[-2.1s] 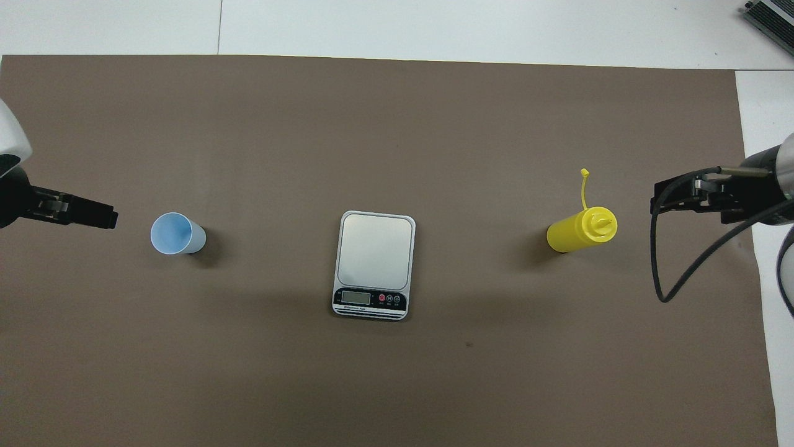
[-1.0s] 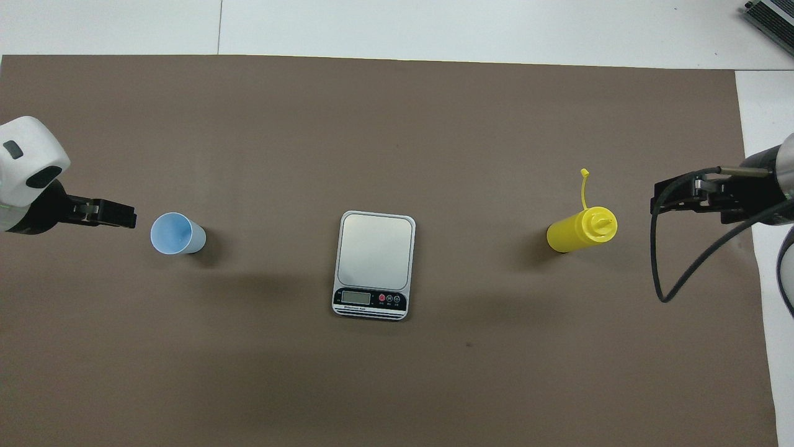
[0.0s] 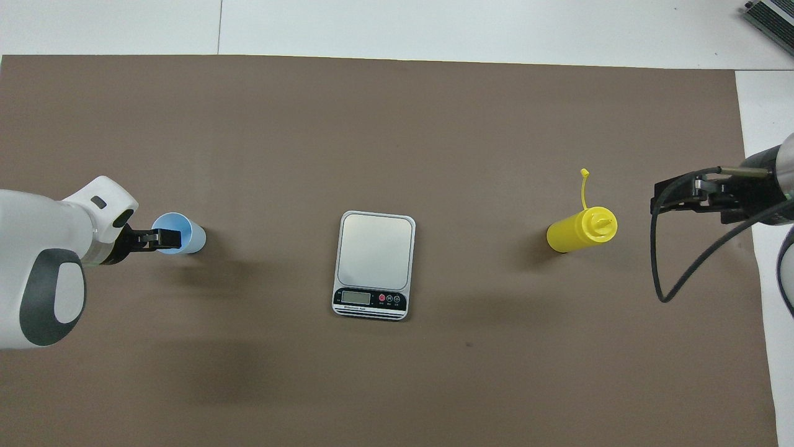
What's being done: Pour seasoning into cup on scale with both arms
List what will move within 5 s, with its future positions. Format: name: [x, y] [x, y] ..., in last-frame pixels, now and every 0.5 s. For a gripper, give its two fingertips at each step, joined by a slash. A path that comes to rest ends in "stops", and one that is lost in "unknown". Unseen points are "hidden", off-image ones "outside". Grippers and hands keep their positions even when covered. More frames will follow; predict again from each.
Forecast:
blue plastic cup: [177, 233] [177, 233] [178, 236] [174, 237] [183, 214] [261, 217] [339, 236] [368, 243] stops
robot's left gripper: [173, 240]/[126, 245] [172, 237]/[126, 243] [180, 240]/[147, 248] [164, 242]/[162, 242] [148, 215]/[146, 215] [249, 223]/[246, 224] [335, 241]/[333, 241] [358, 251]/[356, 251] [359, 245]/[357, 245] [369, 243]/[344, 246] [313, 206]/[261, 212]

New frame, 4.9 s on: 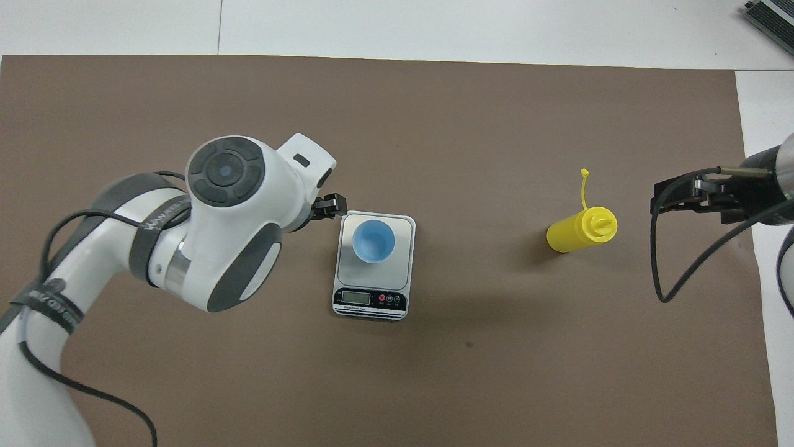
yellow squeeze bottle: [581, 230] [581, 230] [581, 230] [581, 230] [581, 230] [581, 230] [581, 230] [581, 230] [581, 230] [579, 230] [549, 211]
robot's left gripper: [329, 210]/[278, 217] [261, 199]/[205, 202] [182, 203]/[119, 199] [123, 211]/[54, 202] [99, 223]/[26, 215] [83, 225]/[8, 220] [76, 223]/[3, 216] [72, 224]/outside [75, 217]/[3, 209] [81, 217]/[11, 210] [80, 218]/[9, 210]
robot's right gripper: [722, 214]/[656, 206] [722, 214]/[656, 206] [722, 214]/[656, 206] [722, 214]/[656, 206] [732, 210]/[666, 199] [706, 208]/[666, 180] [665, 208]/[647, 169] [631, 214]/[619, 173] [609, 238]/[594, 195] [586, 251]/[573, 209] [546, 230]/[539, 200]

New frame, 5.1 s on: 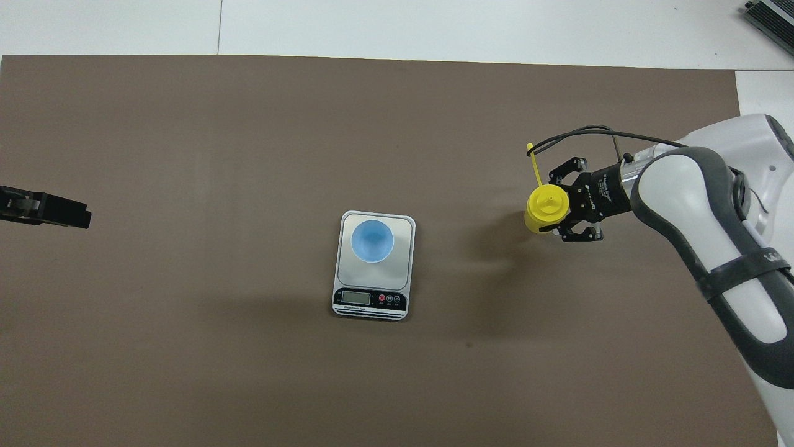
yellow squeeze bottle: [546, 209] [499, 184] [464, 163] [463, 147] [441, 159] [428, 170] [429, 170] [433, 171] [447, 175] [474, 192] [493, 228]
robot's right gripper: [542, 227]/[536, 197] [504, 197]/[499, 168] [479, 173]/[469, 144] [469, 158]/[456, 129] [442, 175]/[424, 151] [434, 177]/[414, 155] [435, 179]/[413, 160] [429, 182]/[407, 163] [435, 192]/[418, 167] [476, 204]/[464, 176] [511, 241]/[497, 214]

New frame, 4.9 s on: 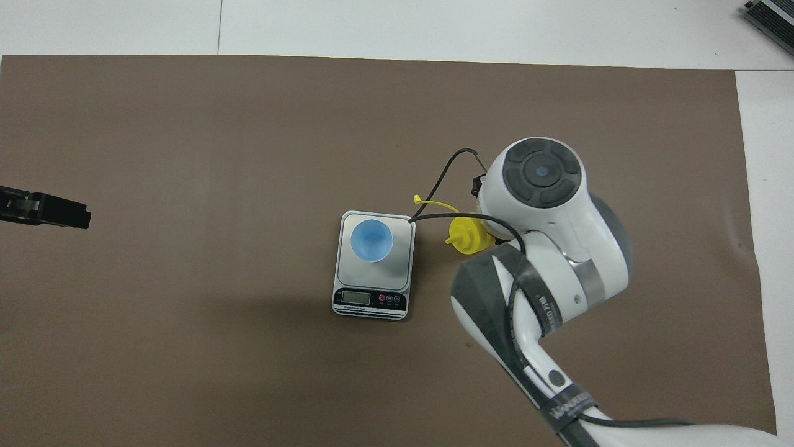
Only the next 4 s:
yellow squeeze bottle: [484, 227] [535, 230] [570, 228] [577, 228] stops
robot's right gripper: [501, 238]/[488, 211] [546, 245]/[532, 219] [570, 243]/[563, 215] [578, 248]/[571, 209] [621, 238]/[609, 190] [645, 226]/[607, 189] [646, 218]/[588, 202] [677, 207]/[610, 198] [690, 218]/[622, 212]

